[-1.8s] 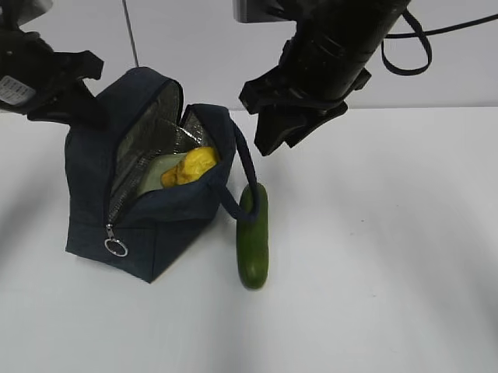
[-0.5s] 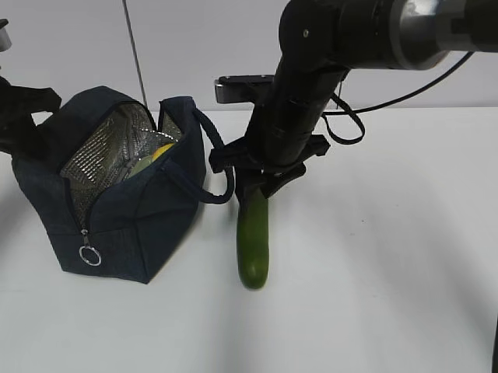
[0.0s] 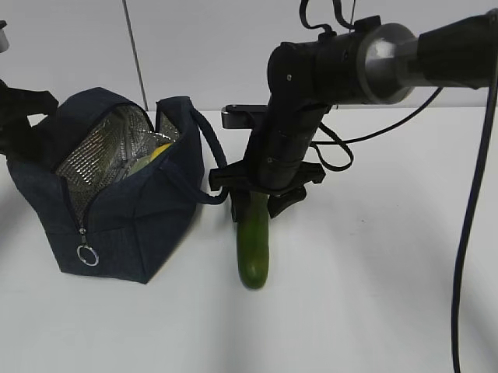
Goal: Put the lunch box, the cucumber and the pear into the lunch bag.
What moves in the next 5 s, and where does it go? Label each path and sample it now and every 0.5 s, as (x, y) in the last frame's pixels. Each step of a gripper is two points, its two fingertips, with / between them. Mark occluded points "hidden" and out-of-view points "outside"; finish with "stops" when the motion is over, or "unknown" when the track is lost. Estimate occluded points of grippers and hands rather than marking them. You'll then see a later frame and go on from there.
green cucumber: (253, 235) (257, 235) (263, 233) (267, 234) (270, 235) (282, 238) (290, 241) (299, 240) (302, 239) (309, 241) (298, 184)
robot's right gripper: (236, 214)/(268, 210) (239, 217)/(270, 213) (244, 216)/(270, 213) (248, 221)/(272, 216) (254, 221)/(275, 216) (280, 216)/(298, 209) (285, 192)/(302, 185) (269, 225)/(298, 212) (279, 238)/(304, 225) (287, 241)/(310, 228) (291, 190)/(316, 178)

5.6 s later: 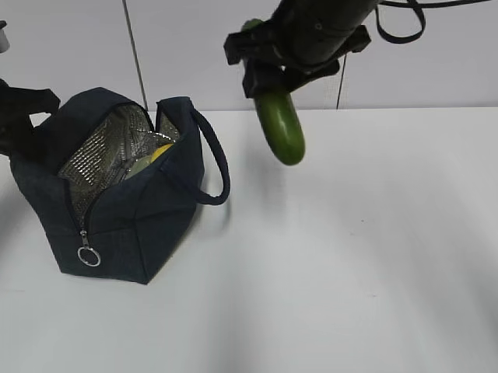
navy lunch bag: (114, 186) (117, 186) (115, 186) (116, 186) (116, 186) (115, 186) (115, 186) (117, 186) (120, 185) stops
green cucumber: (273, 93) (149, 60) (75, 75) (94, 101) (113, 126) (113, 168) (113, 175) (114, 175) (117, 175) stops
robot's left gripper: (38, 156)/(39, 156) (51, 155)/(52, 155) (50, 152)/(51, 152) (51, 153)/(52, 152) (52, 152)/(53, 152) (52, 152)/(53, 152) (52, 152)/(53, 152) (56, 151)/(57, 151) (67, 148)/(68, 148) (73, 146)/(73, 145) (74, 145)/(75, 145)
robot's right gripper: (259, 94)/(289, 89) (137, 37)/(169, 50) (63, 45)/(95, 63) (79, 90)/(110, 98) (98, 116)/(129, 119) (91, 116)/(134, 120) (134, 50)/(176, 52) (177, 94)/(200, 92) (180, 133)/(201, 132) (177, 137)/(198, 136) (174, 126)/(198, 125)

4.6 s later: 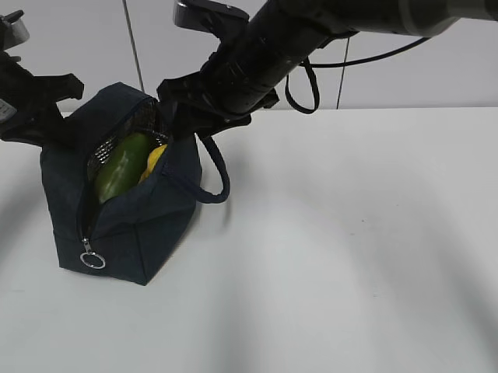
navy lunch bag: (122, 185) (124, 184) (126, 184) (127, 184) (138, 180) (184, 187) (208, 186) (217, 188) (217, 193) stops
green cucumber: (118, 175) (120, 174) (122, 173) (124, 172) (136, 167) (184, 176) (204, 176) (211, 181) (210, 189) (209, 193) (209, 193)
yellow pear: (160, 165) (160, 164) (160, 165) (162, 165) (167, 162) (206, 166) (228, 164) (238, 167) (239, 173) stops
robot's left gripper: (73, 146)/(74, 145) (77, 144)/(77, 144) (85, 141)/(86, 140) (88, 140)/(88, 140) (105, 131)/(106, 131) (164, 142)/(164, 141) (187, 138)/(187, 138) (187, 141)/(187, 140) (175, 152)/(182, 149) (163, 165)/(185, 159) (143, 156)/(165, 154)
robot's right gripper: (177, 133)/(198, 132) (173, 127)/(196, 126) (169, 139)/(192, 138) (181, 144)/(183, 144) (196, 138)/(197, 137) (236, 132)/(236, 132) (277, 119)/(278, 119) (263, 131)/(266, 131) (248, 132)/(278, 124) (267, 91)/(301, 84) (294, 129)/(327, 117)

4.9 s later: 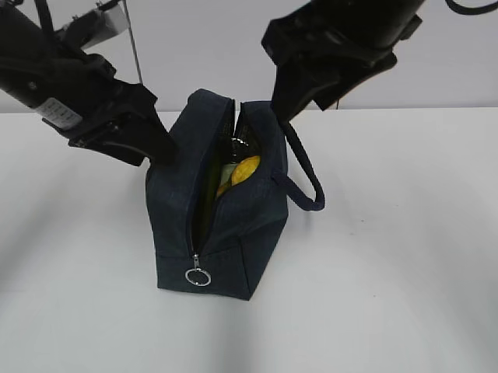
robot's left gripper: (151, 163)/(173, 161) (127, 165)/(149, 165) (96, 187)/(117, 189) (90, 203)/(110, 205) (100, 189)/(114, 191) (115, 192)/(128, 195) (127, 197)/(140, 202) (150, 211)/(162, 215) (152, 199)/(163, 204) (148, 187)/(160, 191) (153, 196)/(170, 199)
robot's right gripper: (279, 108)/(313, 98) (325, 186)/(358, 170) (340, 265)/(368, 240) (333, 287)/(360, 261) (323, 298)/(348, 270) (291, 320)/(309, 292) (261, 300)/(278, 273) (245, 322)/(261, 296) (243, 318)/(259, 291) (242, 314)/(258, 288) (241, 311)/(257, 285)

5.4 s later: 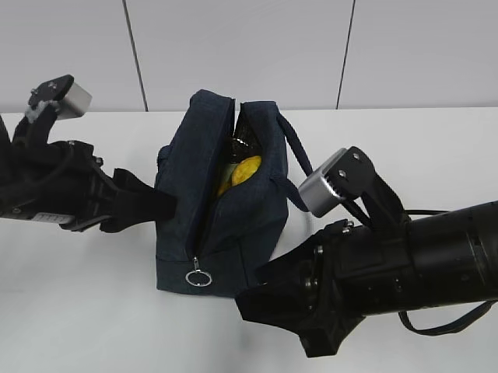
robot's left gripper: (157, 204)/(174, 207) (165, 207)/(173, 208) (171, 202)/(171, 202) (172, 201)/(172, 201) (172, 200)/(173, 200) stops
robot's right gripper: (240, 307)/(256, 282) (238, 305)/(254, 280) (233, 321)/(247, 292) (213, 349)/(225, 319) (207, 324)/(215, 304) (206, 318)/(214, 299) (213, 312)/(220, 291) (209, 306)/(215, 286) (206, 296)/(213, 278) (213, 289)/(219, 271) (209, 289)/(216, 271)

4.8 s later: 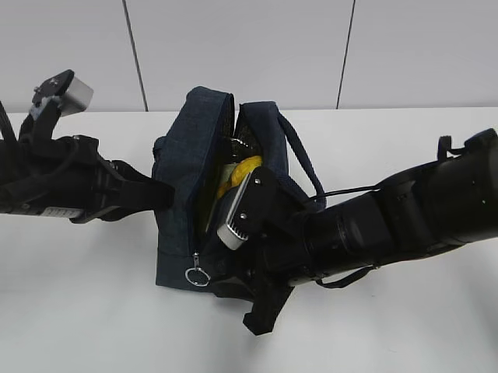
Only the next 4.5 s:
navy lunch bag: (219, 193) (220, 192) (221, 191) (222, 190) (225, 188) stops
robot's right gripper: (211, 289)/(218, 271) (209, 293)/(216, 276) (202, 281)/(209, 264) (208, 280)/(214, 264) (214, 274)/(221, 258) (212, 270)/(219, 253) (201, 274)/(208, 257) (202, 280)/(208, 265) (206, 276)/(206, 276) (201, 281)/(201, 281)

